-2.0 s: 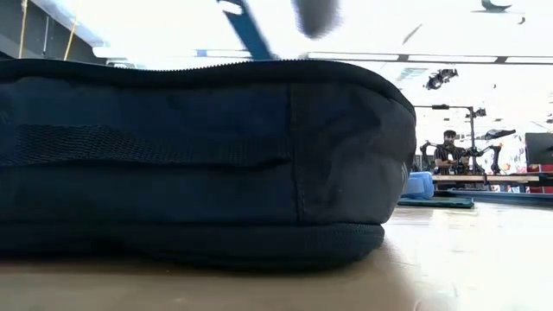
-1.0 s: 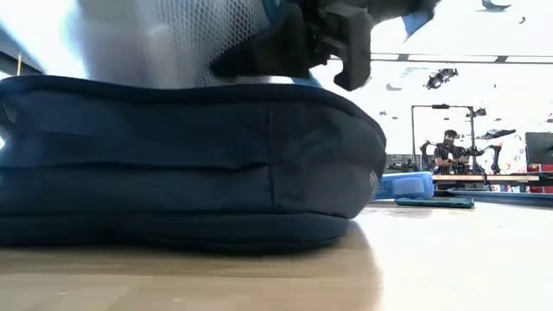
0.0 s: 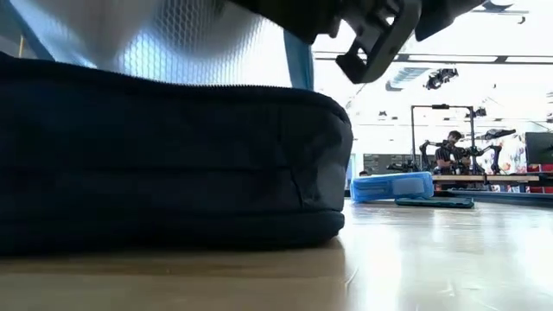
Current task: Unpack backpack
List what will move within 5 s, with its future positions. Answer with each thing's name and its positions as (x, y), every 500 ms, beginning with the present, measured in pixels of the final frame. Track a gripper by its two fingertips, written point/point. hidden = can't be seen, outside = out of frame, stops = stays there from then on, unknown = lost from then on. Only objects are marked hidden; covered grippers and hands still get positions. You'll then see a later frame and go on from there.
black Outdoor Products bag: (168, 161) (168, 165) (165, 165) (165, 163) (179, 168) (203, 171) (207, 170) (210, 170) (213, 170) (218, 168) (204, 145)
translucent mesh pouch with blue zipper: (160, 45) (156, 51) (151, 52) (144, 51) (137, 62) (153, 81) (161, 81) (165, 83) (167, 89) (173, 97) (199, 114)
robot's left gripper: (225, 133)/(214, 139) (230, 118)/(222, 131) (225, 151)/(223, 156) (247, 110)/(247, 110) (235, 77)/(235, 77) (221, 65)/(221, 65) outside (150, 116)/(143, 116) (184, 126)/(170, 135) (162, 154)/(160, 154) (127, 64)/(127, 64)
robot's right gripper: outside (191, 15)/(184, 1) (187, 10)/outside (192, 42)/(185, 26) (204, 100)/(200, 88) (218, 131)/(214, 122) (217, 133)/(215, 127) (217, 134)/(216, 129) (221, 141)/(220, 136) (227, 150)/(225, 145) (246, 178)/(244, 171)

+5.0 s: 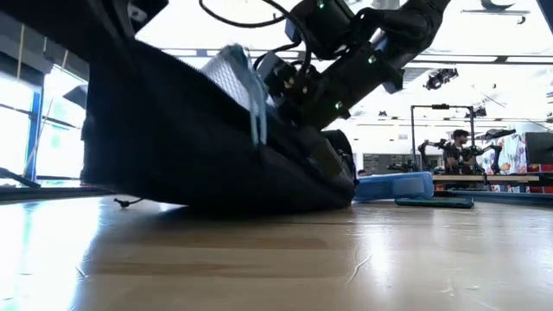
black Outdoor Products bag: (204, 145) (199, 138) (196, 131) (193, 133) (192, 133) (187, 128) (187, 125) (206, 132) (225, 139) (237, 137) (254, 136)
translucent mesh pouch with blue zipper: (199, 114) (207, 119) (187, 91) (160, 85) (163, 98) (171, 110) (177, 119) hidden hidden hidden hidden
robot's left gripper: (127, 64)/(127, 64) (131, 46)/(131, 46) (128, 43)/(128, 43) (128, 45)/(128, 45) (108, 44)/(108, 44) (121, 18)/(121, 18) (162, 22)/(162, 22) (193, 43)/(193, 43) (63, 33)/(62, 33) (96, 53)/(96, 53) (112, 55)/(112, 55)
robot's right gripper: (246, 178)/(244, 171) (269, 202)/(257, 174) (308, 163)/(283, 137) (251, 15)/(228, 43) (258, 197)/(258, 197) (270, 170)/(270, 170) (241, 72)/(238, 82) (272, 199)/(260, 199) (323, 226)/(312, 222) (308, 126)/(298, 126) (181, 57)/(178, 64)

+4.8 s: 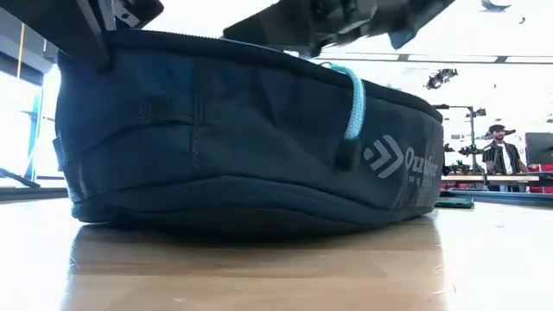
black Outdoor Products bag: (244, 135) (270, 137) (289, 124) (281, 122) (256, 116) (241, 118) (262, 130) (263, 130) (256, 135) (181, 159) (162, 164)
blue plastic first aid kit: hidden hidden hidden hidden hidden hidden hidden hidden (397, 187) (397, 187) (383, 191)
robot's left gripper: (111, 54)/(111, 54) (105, 69)/(105, 69) (112, 35)/(112, 35) (126, 16)/(126, 16) (89, 15)/(89, 15) (294, 5)/(294, 2) (279, 11)/outside (344, 80)/(358, 72) (267, 188)/(276, 192) (219, 137)/(226, 143) (293, 117)/(304, 116)
robot's right gripper: (220, 39)/(216, 45) (175, 189)/(170, 188) (173, 195)/(173, 195) (171, 113)/(170, 115) (265, 185)/(264, 185) (204, 105)/(204, 105) (334, 114)/(334, 114) (362, 167)/(363, 167) (309, 150)/(309, 150) (364, 155)/(364, 155) (366, 175)/(366, 175)

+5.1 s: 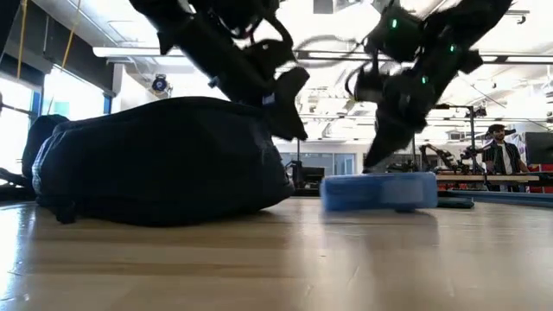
black Outdoor Products bag: (162, 164) (159, 164) (159, 169) (160, 171) (157, 170) (156, 169) (156, 169) (161, 169) (184, 168) (194, 168) (195, 168)
blue plastic first aid kit: (379, 192) (375, 199) (379, 197) (392, 184) (371, 139) (337, 91) (332, 72) (316, 60) (253, 94) (218, 125) hidden
robot's left gripper: (294, 132)/(305, 131) (316, 103)/(322, 94) (312, 214)/(315, 214) (312, 218)/(313, 218) (293, 103)/(293, 103) (159, 71)/(160, 71) (125, 127)/(121, 140) (118, 139)/(118, 140) (182, 104)/(182, 104) (191, 78)/(191, 78) (199, 6)/(199, 6)
robot's right gripper: (364, 167)/(364, 167) (382, 151)/(382, 156) (376, 183)/(372, 215) (394, 153)/(384, 208) (385, 122)/(380, 146) (335, 57)/(330, 78) (344, 58)/(336, 80) (326, 32)/(318, 55) (257, 69)/(255, 90) (198, 118)/(200, 135) (202, 118)/(207, 155)

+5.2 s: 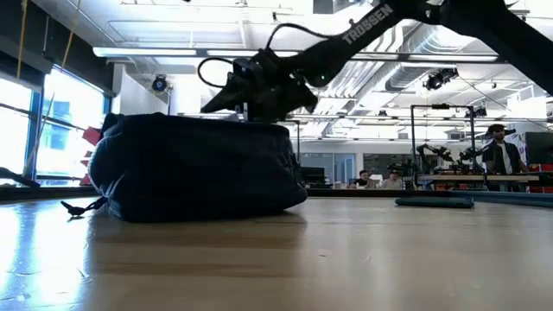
dark smartphone: (435, 202) (435, 202) (435, 202) (435, 202) (435, 202) (435, 202) (409, 204) (397, 206) (396, 206) (391, 203) (391, 187)
robot's left gripper: outside outside outside outside outside (191, 24)/(191, 24) (302, 50)/(302, 50) (361, 145)/(361, 145) (368, 203)/(368, 203) (367, 213)/(367, 213) (360, 199)/(360, 199)
robot's right gripper: (203, 112)/(210, 151) (247, 70)/(235, 98) (196, 120)/(192, 131) (178, 143)/(192, 142) (256, 107)/(263, 108) (426, 182)/(431, 177) (388, 167)/(393, 181) (405, 174)/(414, 182) (415, 194)/(430, 209) (403, 192)/(413, 214) (415, 183)/(418, 197)

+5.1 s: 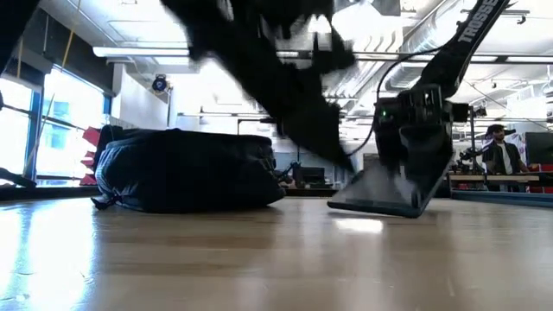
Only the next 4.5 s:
black Outdoor Products bag: (188, 170) (188, 170) (188, 170) (186, 170) (179, 169) (173, 169) (173, 168) (176, 169) (184, 170) (196, 173)
dark smartphone: (391, 184) (298, 71) (199, 116) (194, 143) hidden hidden hidden hidden hidden hidden
robot's left gripper: (358, 165)/(358, 165) (230, 7)/(230, 7) (175, 27)/(175, 27) (174, 71)/(174, 71) (184, 80)/(184, 80) (187, 85)/(187, 85) (184, 119)/(184, 119) (183, 164)/(183, 164) (187, 136)/(187, 136) (130, 96)/(130, 96)
robot's right gripper: (415, 177)/(416, 182) (318, 72)/(318, 72) (224, 109)/(224, 110) (223, 138)/(225, 148) (199, 127)/(205, 145) (210, 111)/(213, 127) (273, 143)/(267, 148) (266, 154)/(263, 151) (254, 132)/(254, 129) (244, 155)/(241, 157)

